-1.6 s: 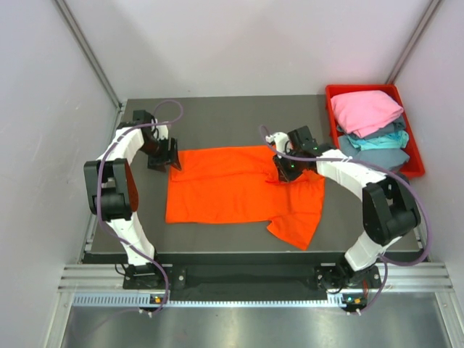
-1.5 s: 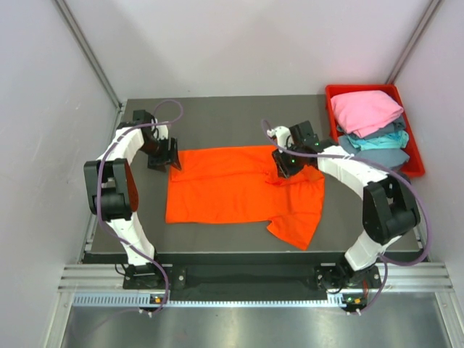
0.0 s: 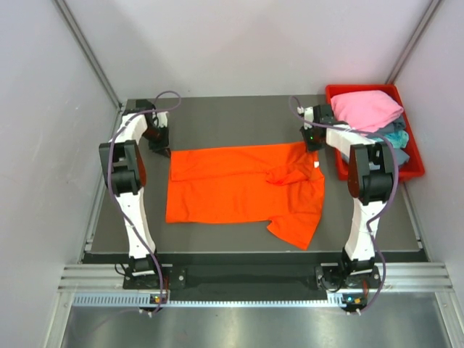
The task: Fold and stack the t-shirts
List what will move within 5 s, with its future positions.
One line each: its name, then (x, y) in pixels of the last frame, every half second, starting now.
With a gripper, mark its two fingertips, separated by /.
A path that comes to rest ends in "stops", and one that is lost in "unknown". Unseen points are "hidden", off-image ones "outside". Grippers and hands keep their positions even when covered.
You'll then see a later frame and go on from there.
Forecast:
orange t-shirt: (248, 190) (248, 190) (248, 190) (248, 190) (248, 190) (248, 190) (248, 189) (245, 182) (242, 173) (240, 168) (240, 168)
robot's left gripper: (172, 157)/(172, 157) (165, 155)/(174, 153) (164, 157)/(173, 155) (165, 153)/(175, 152) (160, 146)/(171, 145) (170, 151)/(178, 150) (175, 156)/(175, 156) (175, 148)/(175, 148) (173, 138)/(173, 138) (161, 131)/(174, 130) (164, 140)/(176, 138)
robot's right gripper: (308, 151)/(310, 150) (308, 150)/(309, 150) (307, 150)/(307, 150) (306, 150)/(306, 150) (305, 150)/(306, 150) (305, 150)/(306, 150) (305, 150)/(306, 150) (303, 145)/(303, 145) (302, 133)/(302, 133) (295, 128)/(308, 124) (282, 129)/(292, 125)

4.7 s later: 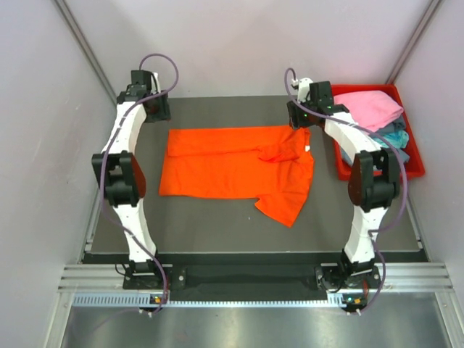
robot's left gripper: (155, 122)/(169, 120) (167, 157)/(179, 154) (163, 152)/(176, 149) (158, 178)/(172, 174) (154, 179)/(168, 176) (150, 178)/(164, 174) (151, 187)/(164, 182) (152, 197)/(165, 191) (157, 194)/(166, 189) (163, 189)/(163, 189) (161, 177)/(161, 177)
robot's right gripper: (290, 125)/(302, 121) (279, 146)/(287, 144) (283, 168)/(291, 166) (290, 188)/(297, 179) (290, 225)/(291, 215) (290, 231)/(291, 221) (291, 220)/(291, 220) (290, 203)/(290, 203) (293, 200)/(293, 200) (298, 196)/(299, 196) (304, 171)/(304, 171)

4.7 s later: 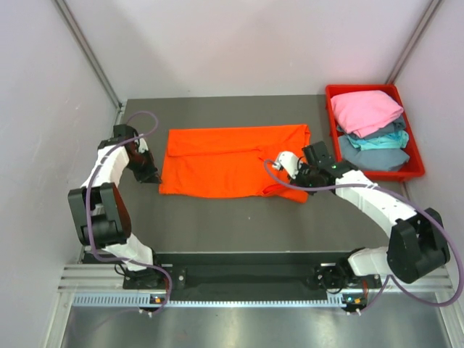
orange t-shirt: (238, 162) (236, 158) (236, 158) (236, 159) (237, 157) (238, 152) (239, 149) stops
robot's left gripper: (162, 182)/(162, 182) (158, 176)/(163, 174) (162, 194)/(169, 190) (161, 195)/(167, 192) (165, 193)/(165, 193) (159, 160)/(159, 160) (166, 150)/(166, 150) (171, 146)/(171, 146) (163, 147)/(172, 145) (158, 154)/(172, 151) (162, 165)/(175, 161)
robot's right gripper: (303, 186)/(303, 186) (302, 162)/(302, 161) (301, 162)/(301, 162) (300, 163)/(300, 162) (300, 159)/(300, 159) (305, 143)/(305, 143) (304, 136)/(304, 136) (305, 131)/(305, 131) (302, 129)/(304, 127) (304, 121)/(313, 114) (297, 157)/(304, 153)

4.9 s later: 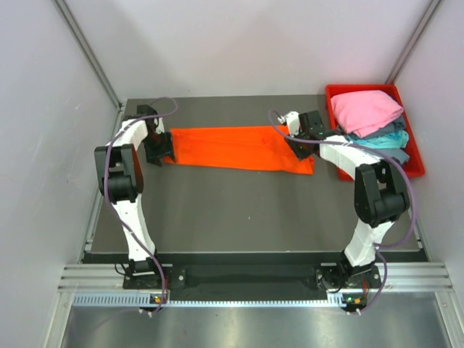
orange t-shirt: (240, 149) (241, 148) (241, 148) (237, 152) (234, 155) (235, 156) (235, 157) (237, 158) (242, 160) (246, 162) (248, 163)
robot's left gripper: (162, 165)/(175, 162) (171, 161)/(171, 161) (173, 175)/(173, 175) (190, 198)/(190, 198) (202, 211)/(202, 211) (206, 208)/(206, 208) (212, 209)/(212, 209) (221, 214)/(221, 214) (245, 218)/(245, 218) (263, 217)/(263, 217) (254, 207)/(263, 217)
robot's right gripper: (298, 155)/(304, 150) (296, 163)/(301, 159) (294, 149)/(300, 145) (287, 129)/(292, 126) (284, 122)/(291, 119) (285, 132)/(293, 131) (285, 145)/(292, 145) (283, 136)/(283, 136) (276, 127)/(277, 127) (271, 121)/(271, 121) (275, 128)/(285, 129)

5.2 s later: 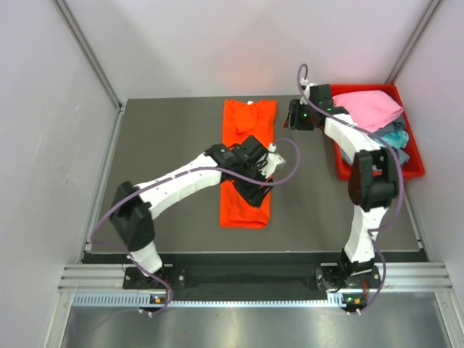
orange t-shirt: (248, 163) (248, 163) (248, 163) (248, 163) (248, 163) (249, 157) (250, 145) (250, 141) (250, 137) stops
robot's left gripper: (250, 195)/(259, 206) (207, 208)/(219, 206) (212, 226)/(224, 221) (219, 222)/(226, 219) (223, 220)/(223, 220) (224, 206)/(224, 206) (232, 168)/(232, 168) (231, 150)/(231, 150) (232, 139)/(232, 139) (218, 140)/(231, 137) (213, 168)/(225, 160)
robot's right gripper: (285, 127)/(295, 128) (282, 203)/(289, 207) (269, 214)/(275, 217) (263, 216)/(267, 219) (262, 217)/(262, 217) (267, 209)/(268, 209) (274, 168)/(274, 168) (270, 154)/(270, 154) (268, 136)/(268, 136) (267, 136)/(277, 138) (282, 155)/(292, 158)

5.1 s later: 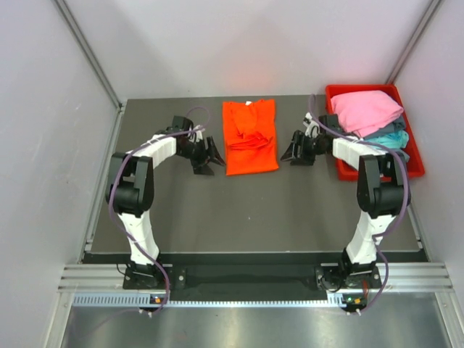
orange t-shirt: (250, 137) (250, 137) (250, 137) (250, 137) (250, 135) (246, 153) (242, 154) (243, 150) (241, 147) (241, 143) (241, 142)
robot's left gripper: (215, 173)/(226, 165) (220, 177)/(231, 167) (226, 176)/(236, 167) (231, 174)/(231, 174) (231, 161)/(231, 161) (225, 182)/(225, 182) (222, 177)/(222, 177) (219, 147)/(219, 147) (219, 137)/(219, 137) (217, 129)/(218, 128) (203, 127)/(216, 124)
robot's right gripper: (282, 160)/(291, 163) (278, 167)/(286, 171) (269, 166)/(276, 170) (271, 170)/(272, 171) (274, 162)/(274, 162) (279, 177)/(279, 177) (271, 162)/(271, 162) (262, 138)/(262, 138) (258, 132)/(258, 132) (258, 128)/(260, 128) (258, 114)/(271, 115)

